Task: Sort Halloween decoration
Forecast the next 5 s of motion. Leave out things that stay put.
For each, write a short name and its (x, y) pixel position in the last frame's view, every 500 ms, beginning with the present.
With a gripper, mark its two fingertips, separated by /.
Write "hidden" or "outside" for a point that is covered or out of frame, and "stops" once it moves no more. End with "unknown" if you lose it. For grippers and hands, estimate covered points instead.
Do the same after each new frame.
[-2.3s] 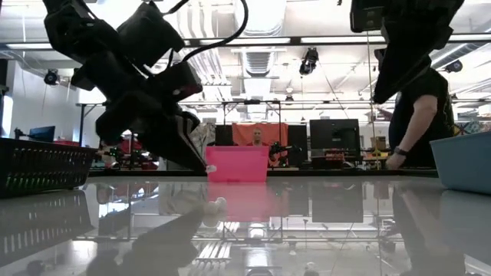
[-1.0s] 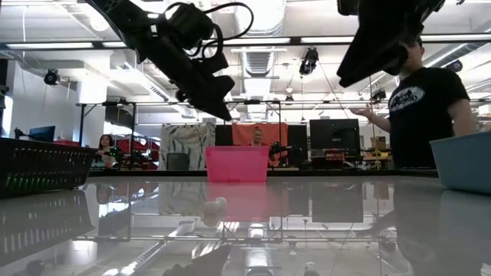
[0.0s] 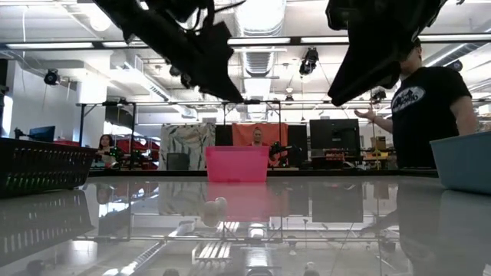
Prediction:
robot's left gripper: (237, 103)/(240, 103) (235, 58)/(237, 56) (207, 40)/(208, 37) (190, 47)/(190, 44) (181, 40)/(181, 36) (150, 16)/(148, 8) (129, 0)/outside (131, 1)/outside stops
robot's right gripper: (331, 97)/(334, 103) (316, 87)/(319, 94) (299, 70)/(302, 80) (282, 47)/(285, 59) (260, 60)/(262, 73) (205, 93)/(210, 104) (187, 122)/(192, 127) (189, 124)/(192, 127) (196, 121)/(192, 124) (213, 178)/(207, 171) (223, 198)/(216, 190)

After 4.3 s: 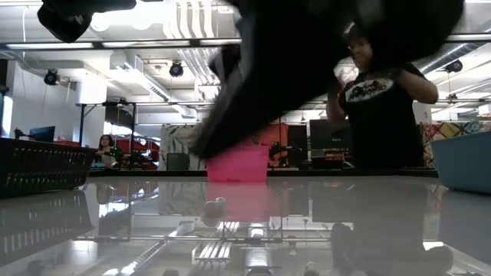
small white bone: (215, 207) (211, 207) (207, 208) (203, 208) (205, 170) (222, 105) (247, 140) hidden hidden hidden hidden
robot's left gripper: (133, 2)/outside (133, 1)/outside (133, 1)/outside (133, 1)/outside (133, 1)/outside (133, 1)/outside (139, 5)/outside (173, 39)/(172, 38) (142, 52)/(142, 52) (130, 52)/(130, 52) (131, 56)/(131, 56)
robot's right gripper: (201, 151)/(196, 148) (214, 186)/(208, 179) (223, 202)/(216, 195) (217, 218)/(217, 218) (198, 149)/(198, 149) (228, 97)/(228, 97) (249, 140)/(252, 140) (238, 118)/(241, 119) (286, 72)/(285, 75) (341, 52)/(337, 56) (371, 59)/(366, 63)

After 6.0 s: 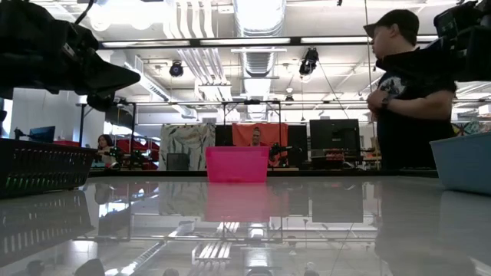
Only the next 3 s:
robot's left gripper: (138, 78)/(138, 78) (140, 83)/(140, 83) (140, 87)/(140, 87) stops

